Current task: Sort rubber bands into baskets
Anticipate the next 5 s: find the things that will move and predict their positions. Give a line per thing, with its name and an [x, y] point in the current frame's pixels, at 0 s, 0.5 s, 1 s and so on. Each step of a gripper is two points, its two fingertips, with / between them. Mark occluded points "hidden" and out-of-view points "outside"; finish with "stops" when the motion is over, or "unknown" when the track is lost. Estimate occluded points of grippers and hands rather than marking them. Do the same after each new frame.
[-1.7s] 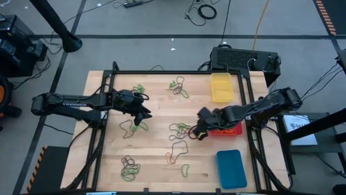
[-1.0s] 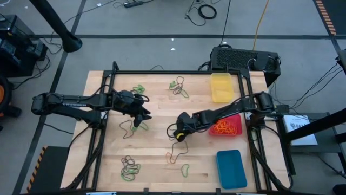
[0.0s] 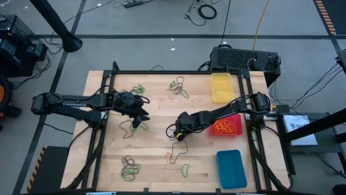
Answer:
robot's left gripper: [149, 115]/[150, 119] [149, 115]/[150, 119] [148, 115]/[149, 119] [148, 115]/[149, 120] [148, 116]/[149, 120] [147, 117]/[148, 122] [148, 117]/[149, 121] [153, 112]/[155, 115] [153, 112]/[155, 114] [149, 123]/[151, 126] [140, 132]/[141, 137]
robot's right gripper: [182, 130]/[184, 129] [184, 130]/[185, 129] [182, 133]/[183, 133] [187, 120]/[187, 120] [179, 110]/[179, 110] [198, 115]/[198, 115] [225, 124]/[225, 124] [227, 123]/[228, 122] [223, 125]/[225, 121] [188, 134]/[190, 130] [167, 153]/[169, 149]

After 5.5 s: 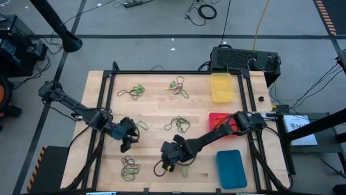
robot's left gripper: [138, 137]/[139, 142] [139, 134]/[140, 139] [141, 132]/[142, 138] [144, 128]/[145, 134] [147, 118]/[149, 122] [149, 105]/[153, 108] [151, 102]/[154, 104] [135, 91]/[140, 92] [135, 89]/[139, 91] [137, 89]/[141, 91] [138, 91]/[139, 91]
robot's right gripper: [166, 155]/[168, 151] [171, 157]/[171, 156] [171, 148]/[171, 148] [208, 122]/[208, 122] [225, 119]/[225, 119] [226, 120]/[227, 119] [224, 121]/[227, 118] [205, 120]/[210, 117] [191, 107]/[195, 105] stops

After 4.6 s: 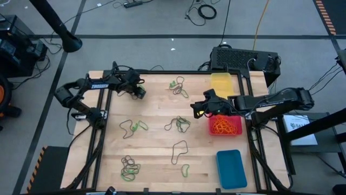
green rubber band: [140, 89] [140, 89] hidden hidden hidden [217, 87] hidden [217, 89] stops
robot's left gripper: [137, 89]/[141, 91] [138, 92]/[138, 92] [155, 82]/[155, 82] [185, 86]/[185, 86] [215, 87]/[215, 87] [218, 82]/[218, 82] [218, 84]/[219, 85] [215, 85]/[217, 87] [194, 86]/[196, 89] [186, 93]/[188, 95] [183, 93]/[185, 96]
robot's right gripper: [190, 105]/[194, 103] [191, 106]/[195, 104] [190, 109]/[194, 107] [199, 116]/[203, 114] [216, 113]/[220, 110] [219, 103]/[224, 102] [214, 98]/[218, 96] [211, 102]/[215, 98] stops

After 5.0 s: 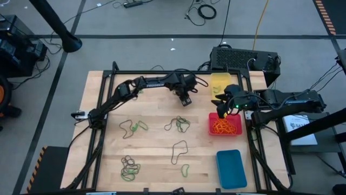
robot's left gripper: [183, 93]/[185, 96] [179, 96]/[180, 98] [188, 96]/[188, 96] [186, 97]/[187, 99] [181, 96]/[181, 100] [183, 98]/[183, 98] [211, 94]/[211, 94] [221, 92]/[221, 92] [221, 91]/[222, 92] [214, 94]/[216, 95] [213, 89]/[215, 91]
robot's right gripper: [211, 101]/[215, 97] [210, 100]/[213, 96] [209, 102]/[212, 98] [209, 103]/[212, 99] [209, 102]/[212, 98] [209, 102]/[212, 98] [209, 103]/[212, 99] [209, 103]/[212, 100] [209, 104]/[212, 101] [209, 105]/[212, 101] [210, 112]/[211, 107]

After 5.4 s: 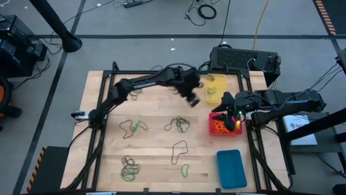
green rubber band: [143, 126] [143, 126] hidden hidden hidden hidden hidden hidden [217, 87] [216, 87] [213, 88]
robot's left gripper: [191, 98]/[193, 101] [169, 124]/[170, 129] [146, 123]/[146, 128] [140, 125]/[140, 129] [142, 127]/[141, 131] [144, 130]/[144, 130] [175, 125]/[175, 125] [201, 85]/[201, 85] [217, 80]/[217, 80] [217, 82]/[218, 83] [215, 85]/[217, 86]
robot's right gripper: [211, 118]/[212, 113] [207, 117]/[208, 112] [193, 120]/[194, 116] [186, 123]/[187, 119] [186, 123]/[187, 118] [188, 128]/[189, 123] [207, 121]/[208, 116] [223, 106]/[224, 102] [224, 106]/[226, 102] stops

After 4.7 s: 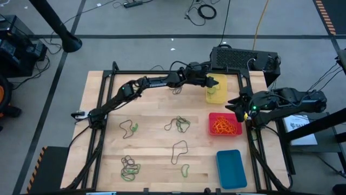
robot's left gripper: [217, 82]/[218, 83] [215, 86]/[217, 86] [198, 97]/[199, 100] [176, 120]/[176, 124] [176, 127]/[176, 132] [179, 125]/[179, 129] [181, 127]/[179, 131] [181, 129]/[179, 133] [180, 130]/[178, 134] [179, 131]/[179, 131] [189, 122]/[189, 122]
robot's right gripper: [225, 107]/[227, 103] [225, 107]/[227, 103] [222, 107]/[224, 103] [212, 109]/[215, 105] [207, 114]/[209, 110] stops

